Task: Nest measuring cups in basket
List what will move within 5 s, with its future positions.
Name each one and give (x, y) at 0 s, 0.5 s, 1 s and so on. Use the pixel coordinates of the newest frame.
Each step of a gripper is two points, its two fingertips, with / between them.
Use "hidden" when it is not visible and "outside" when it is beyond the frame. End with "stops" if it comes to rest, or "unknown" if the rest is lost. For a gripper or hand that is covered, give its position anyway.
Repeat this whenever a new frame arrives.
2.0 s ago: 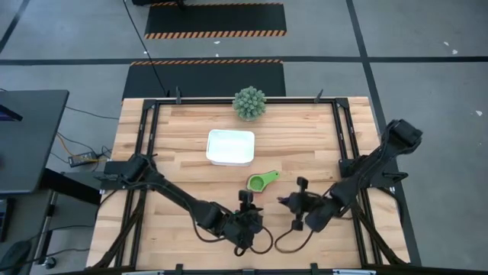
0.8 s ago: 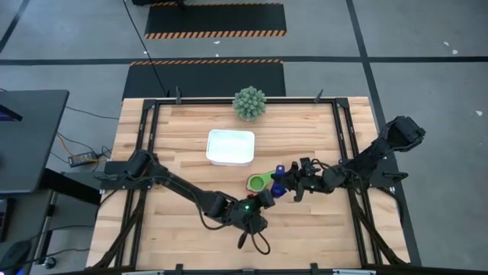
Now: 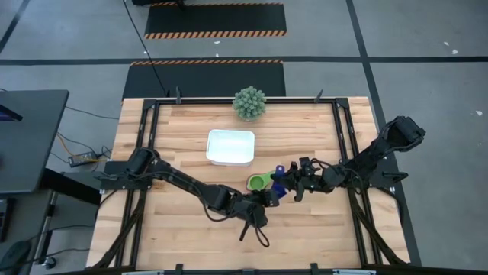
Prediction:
blue measuring cup: (279, 183) (279, 183) (276, 184) (273, 184) (269, 194) (264, 200) (261, 201) (265, 203) (269, 198) (273, 192) (275, 189)
robot's left gripper: (275, 193)/(274, 193) (275, 194)/(275, 194) (275, 195)/(275, 195) (270, 196)/(270, 196) (265, 207)/(264, 207) (259, 212)/(259, 212) (253, 212)/(252, 212) (259, 211)/(258, 211) (262, 203)/(262, 203) (265, 204)/(264, 204) (268, 198)/(268, 198)
robot's right gripper: (271, 177)/(271, 177) (271, 178)/(271, 176) (271, 181)/(270, 175) (276, 183)/(275, 174) (289, 195)/(287, 184) (286, 199)/(286, 186) (283, 202)/(280, 189) (281, 191)/(279, 179) (285, 184)/(283, 173) (282, 175)/(283, 166) (280, 171)/(280, 169)

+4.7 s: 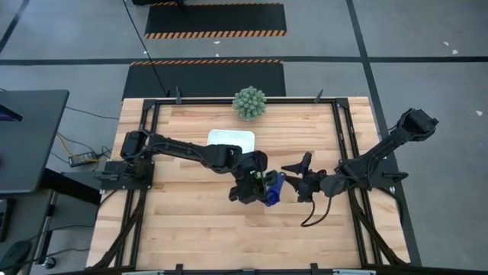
blue measuring cup: (274, 190) (275, 188) (275, 183) (278, 167) (277, 164) (271, 171) (265, 177) stops
robot's left gripper: (267, 202)/(266, 202) (269, 197)/(269, 197) (272, 190)/(270, 192) (272, 170)/(269, 177) (269, 172)/(269, 181) (258, 178)/(258, 187) (255, 186)/(256, 195) stops
robot's right gripper: (281, 176)/(281, 168) (280, 170)/(280, 170) (282, 166)/(282, 165) (287, 156)/(287, 156) (289, 154)/(289, 154) (280, 162)/(280, 162) (275, 168)/(275, 168) (275, 171)/(275, 169) (278, 173)/(278, 170) (281, 172)/(280, 168) (288, 176)/(288, 171)

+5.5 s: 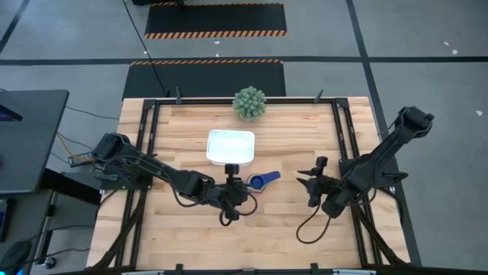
blue measuring cup: (263, 180) (263, 180) (263, 180) (263, 180) (263, 180) (263, 180) (261, 178) (254, 177) (251, 177) stops
green measuring cup: (262, 181) (262, 181) (262, 181) (262, 181) (262, 181) (262, 181) (260, 179) (255, 179) (251, 180) stops
gray measuring cup: (261, 183) (261, 183) (261, 183) (261, 183) (261, 183) (261, 182) (259, 181) (254, 180) (251, 181) stops
orange measuring cup: (260, 184) (260, 184) (260, 184) (260, 184) (260, 184) (260, 184) (258, 183) (255, 183) (252, 183) stops
robot's left gripper: (250, 185)/(250, 192) (245, 185)/(246, 191) (234, 179)/(234, 185) (229, 175)/(231, 188) (225, 174)/(227, 186) (225, 173)/(227, 186) (225, 173)/(227, 186) (224, 170)/(227, 183) (228, 180)/(230, 192) (236, 179)/(239, 194) (242, 180)/(244, 195)
robot's right gripper: (297, 177)/(298, 171) (285, 189)/(284, 180) (277, 187)/(275, 172) (272, 186)/(269, 169) (271, 187)/(266, 171) (271, 187)/(266, 175) (269, 184)/(267, 177) (267, 180)/(266, 173) (263, 181)/(261, 174) stops

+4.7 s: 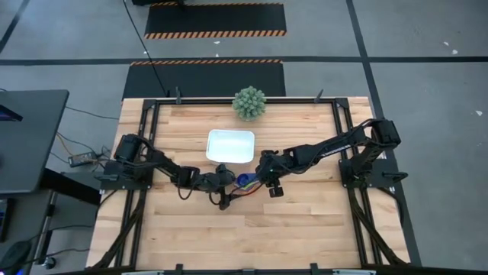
blue measuring cup: (250, 179) (249, 177) (248, 175) (245, 172) (242, 161) (239, 151) (236, 143) (235, 139) (234, 141) (233, 143) (232, 145)
green measuring cup: (250, 182) (249, 180) (248, 178) (245, 175) (242, 163) (239, 154) (237, 145) stops
gray measuring cup: (249, 183) (248, 181) (247, 179) (245, 176) (241, 165) (238, 155) (237, 146) stops
orange measuring cup: (250, 185) (249, 184) (248, 182) (245, 180) (242, 168) (239, 158) (237, 148) stops
robot's left gripper: (240, 181)/(242, 196) (243, 179)/(244, 194) (241, 174)/(242, 189) (237, 170)/(239, 186) (232, 159)/(234, 176) (229, 149)/(232, 165) (227, 138)/(230, 154) (224, 136)/(228, 151) (223, 139)/(227, 153) stops
robot's right gripper: (261, 183)/(259, 176) (259, 183)/(257, 176) (256, 180)/(255, 173) (252, 178)/(251, 170) (247, 168)/(246, 160) (245, 158)/(244, 151) (242, 151)/(242, 144) (242, 149)/(241, 142) (240, 150)/(240, 143) (243, 148)/(243, 141) (246, 146)/(246, 140)

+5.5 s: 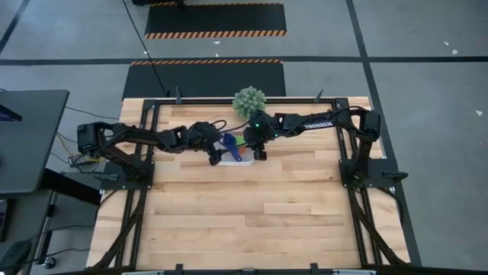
robot's left gripper: (223, 138)/(228, 151) (225, 138)/(230, 152) (228, 138)/(233, 151) (231, 136)/(236, 149) (231, 133)/(237, 147) (223, 135)/(228, 149) (221, 135)/(224, 150) (224, 143)/(227, 159) (222, 154)/(228, 165) stops
robot's right gripper: (246, 148)/(246, 142) (248, 149)/(247, 143) (248, 153)/(246, 142) (250, 154)/(248, 141) (250, 150)/(248, 136) (252, 153)/(250, 139) (251, 157)/(248, 143) (254, 156)/(251, 142) (257, 160)/(255, 147) stops

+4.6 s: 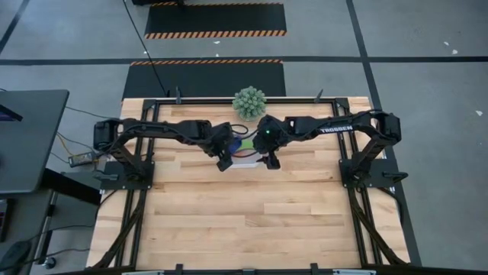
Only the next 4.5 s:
blue measuring cup: (232, 148) (236, 149) (240, 147) (244, 141) stops
robot's left gripper: (222, 152)/(229, 164) (226, 155)/(233, 167) (235, 155)/(242, 167) (244, 148)/(246, 164) (244, 138)/(246, 154) (241, 138)/(243, 155) (233, 140)/(236, 157) (214, 138)/(219, 154) (199, 133)/(205, 149) (193, 134)/(198, 149)
robot's right gripper: (257, 162)/(254, 148) (257, 163)/(253, 150) (260, 158)/(257, 144) (269, 155)/(267, 140) (264, 158)/(262, 143) (253, 156)/(252, 142) (252, 157)/(250, 142) (252, 154)/(250, 140) (249, 152)/(247, 138) (249, 150)/(249, 137)

